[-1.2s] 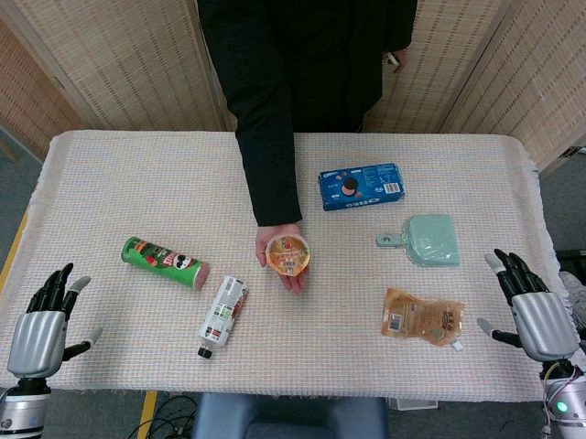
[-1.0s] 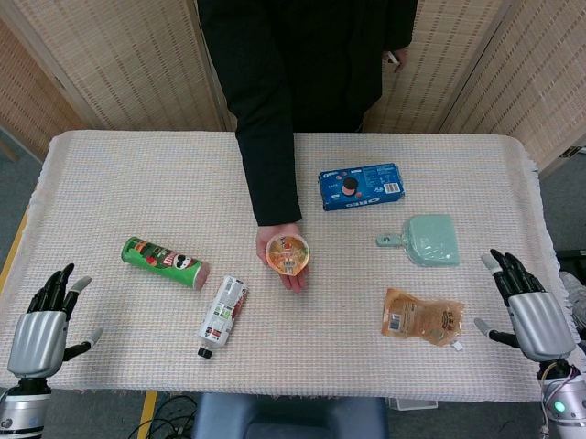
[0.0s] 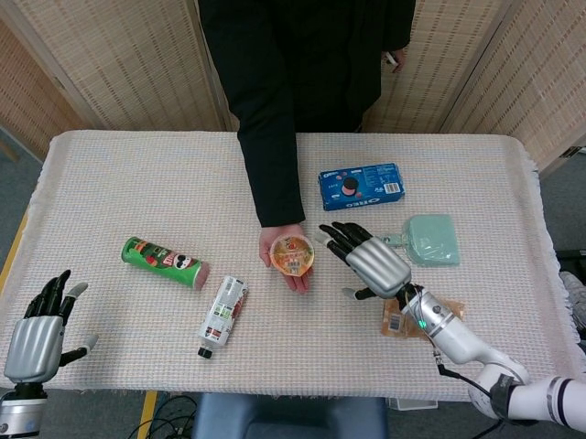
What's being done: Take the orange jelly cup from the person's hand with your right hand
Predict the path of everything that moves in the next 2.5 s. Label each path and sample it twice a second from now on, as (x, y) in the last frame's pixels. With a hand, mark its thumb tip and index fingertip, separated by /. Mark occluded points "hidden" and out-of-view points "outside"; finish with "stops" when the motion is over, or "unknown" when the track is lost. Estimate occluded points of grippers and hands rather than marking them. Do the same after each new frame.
orange jelly cup: (292, 254) (291, 256) (290, 254) (344, 247) (368, 249) (347, 254)
left robot hand: (96, 336)/(86, 284) (88, 336)/(76, 285) (85, 337)/(72, 285) (89, 336)/(77, 285) (95, 335)/(84, 284) (95, 334)/(84, 284)
right robot hand: (343, 290)/(316, 235) (301, 282)/(269, 232) (295, 276)/(268, 234) (345, 270)/(321, 228) (367, 271)/(347, 232) (355, 273)/(334, 229)

